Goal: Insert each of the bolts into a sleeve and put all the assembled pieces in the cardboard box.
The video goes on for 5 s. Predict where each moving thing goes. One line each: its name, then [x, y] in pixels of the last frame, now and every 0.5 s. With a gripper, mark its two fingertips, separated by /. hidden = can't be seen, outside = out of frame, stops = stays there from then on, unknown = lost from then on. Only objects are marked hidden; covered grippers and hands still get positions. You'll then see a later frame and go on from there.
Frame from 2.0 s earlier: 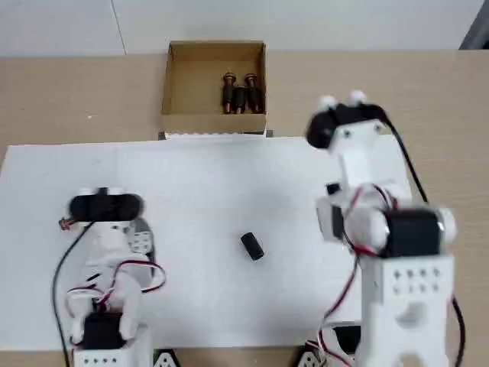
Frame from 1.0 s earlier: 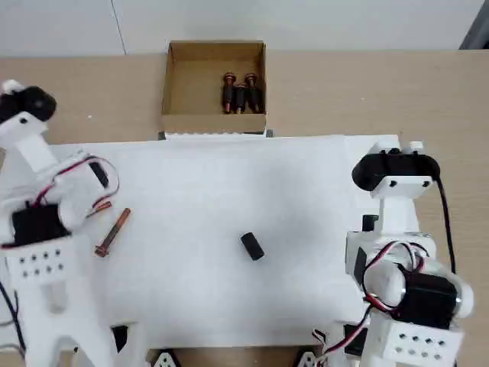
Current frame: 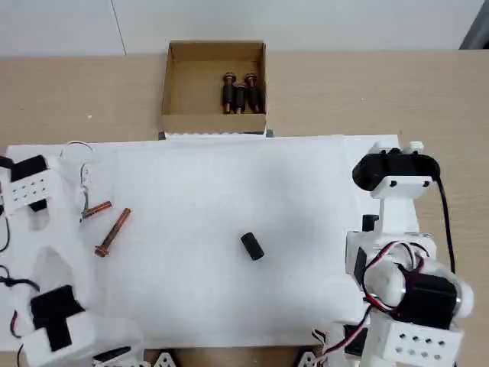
copper bolt: [86, 214] [86, 214] [86, 214] [88, 215] [85, 211] [82, 177] [78, 143] [83, 120] [122, 142] [152, 162] [170, 184]
black sleeve: [370, 224] [370, 224] [370, 224] [370, 224] [370, 224] [371, 230] [373, 237] [374, 242] hidden hidden [259, 219]
left gripper: [76, 219]/[84, 191] [78, 220]/[87, 194] [78, 225]/[86, 203] [81, 229]/[89, 210] [79, 217]/[83, 207] [76, 182]/[81, 173] [73, 147]/[79, 139] [78, 122]/[86, 116] [117, 141]/[126, 139] [147, 160]/[157, 160] [163, 178]/[176, 177]
right gripper: [362, 229]/[378, 229] [362, 229]/[378, 229] [362, 229]/[378, 229] [362, 229]/[378, 229] [362, 229]/[378, 229] [364, 231]/[380, 231] [365, 233]/[381, 233] [359, 233]/[375, 232] [322, 223]/[337, 218] [285, 219]/[299, 212] [254, 226]/[267, 216]

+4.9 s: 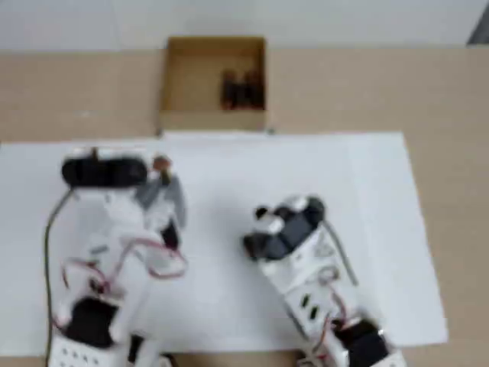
copper bolt: [168, 182] [179, 191] [195, 196] [206, 200] [206, 200] [210, 202] [219, 221] hidden [258, 223] [267, 191] hidden
black sleeve: [264, 216] [238, 227] [232, 228] [231, 227] [234, 224] [232, 225] [231, 227] [229, 222] hidden hidden [248, 120]
left gripper: [161, 177]/[174, 176] [169, 185]/[182, 181] [185, 188]/[199, 185] [195, 190]/[209, 187] [195, 191]/[209, 188] [199, 192]/[213, 189] [211, 212]/[226, 209] [202, 202]/[233, 205] [164, 189]/[177, 189] [158, 199]/[166, 199] [162, 209]/[169, 210]
right gripper: [259, 223]/[273, 214] [232, 235]/[246, 225] [227, 235]/[240, 225] [226, 234]/[239, 223] [228, 232]/[242, 220] [226, 233]/[240, 221] [226, 234]/[239, 222] [227, 232]/[240, 220] [247, 230]/[261, 221] [261, 201]/[276, 194] [241, 125]/[257, 119]

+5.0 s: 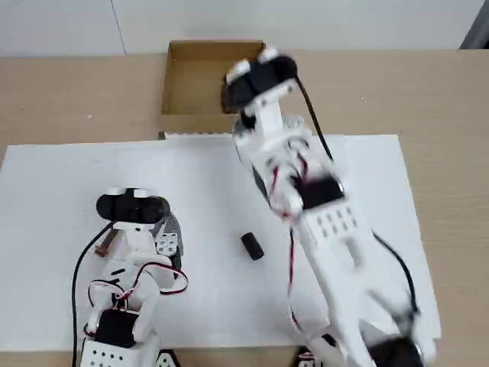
black sleeve: [248, 120] hidden hidden hidden [213, 95] stops
right gripper: [241, 125]/[257, 119] [219, 100]/[231, 92] [209, 93]/[222, 98] [212, 92]/[228, 93] [215, 91]/[233, 89] [231, 106]/[249, 101] [253, 144]/[272, 136] [266, 221]/[289, 211] [252, 242]/[274, 228] [244, 252]/[265, 237] [242, 252]/[258, 241]

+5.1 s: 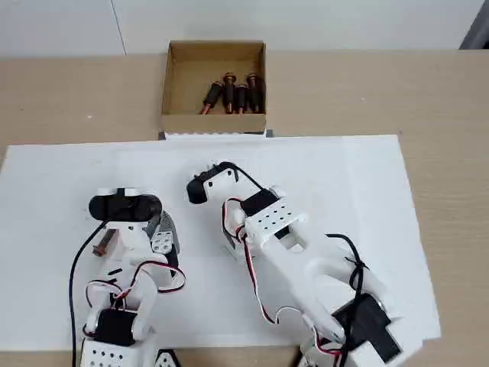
copper bolt: [110, 232] [108, 232] [107, 232] hidden [107, 232] [107, 232] [107, 232] [107, 232] [107, 232] [109, 218] [110, 205]
left gripper: [159, 209]/[166, 210] [159, 209]/[166, 210] [149, 207]/[156, 208] [123, 202]/[131, 203] [93, 193]/[105, 195] [74, 205]/[90, 212] [76, 220]/[97, 236] [84, 217]/[106, 233] [90, 227]/[111, 244] [98, 219]/[115, 225] [105, 210]/[120, 207]
right gripper: [241, 252]/[256, 242] [251, 244]/[265, 235] [282, 232]/[297, 226] [349, 213]/[364, 214] [378, 218]/[394, 222] [382, 231]/[398, 236] stops

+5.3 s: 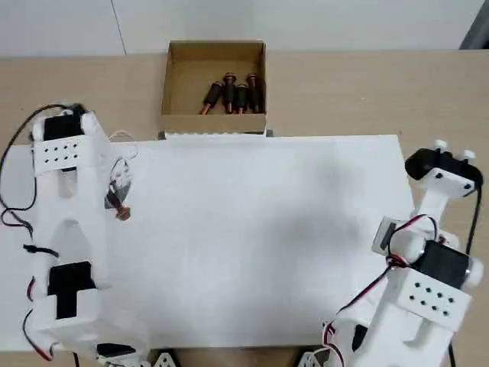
copper bolt: [112, 197] [120, 185] [128, 186] [134, 193] [134, 193] [134, 194] [134, 194] [134, 194] [134, 194] [134, 192] [138, 179]
left gripper: [109, 205]/[122, 196] [117, 193]/[123, 182] [128, 193]/[132, 180] [139, 198]/[142, 189] [133, 192]/[137, 200] [128, 187]/[133, 212] [127, 183]/[132, 217] [135, 183]/[139, 212] [142, 183]/[145, 207] [143, 185]/[144, 200] [146, 174]/[147, 183]
right gripper: [386, 231]/[401, 238] [386, 231]/[401, 238] [386, 231]/[401, 238] [386, 231]/[401, 238] [386, 231]/[401, 238] [386, 231]/[401, 238] [384, 231]/[399, 237] [378, 230]/[394, 236] [373, 229]/[389, 234] stops

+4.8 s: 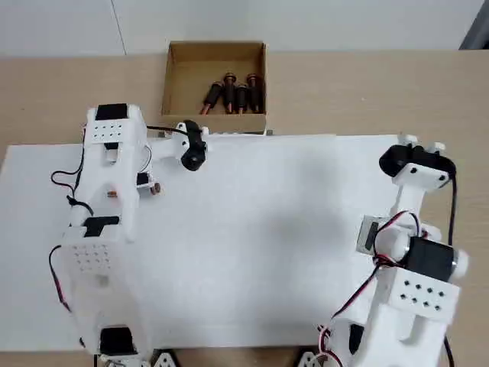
copper bolt: [134, 191] [141, 167] hidden [193, 175] [160, 191] [156, 206] [175, 205] [187, 204] [194, 211] [205, 221] hidden
black sleeve: hidden hidden [392, 223] [387, 233] [352, 215] hidden [223, 227] [217, 229] hidden hidden hidden
left gripper: [143, 186]/[144, 195] [156, 160]/[157, 169] [184, 154]/[190, 162] [193, 166]/[204, 170] [155, 179]/[169, 178] [144, 195]/[157, 189] [160, 193]/[175, 186] [170, 191]/[186, 185] [178, 197]/[198, 192] [189, 206]/[218, 203] [178, 198]/[212, 197]
right gripper: [373, 229]/[389, 234] [376, 228]/[392, 232] [383, 223]/[400, 225] [379, 227]/[396, 228] [343, 210]/[360, 208] [277, 213]/[292, 205] [233, 227]/[246, 217] [212, 236]/[224, 224] stops

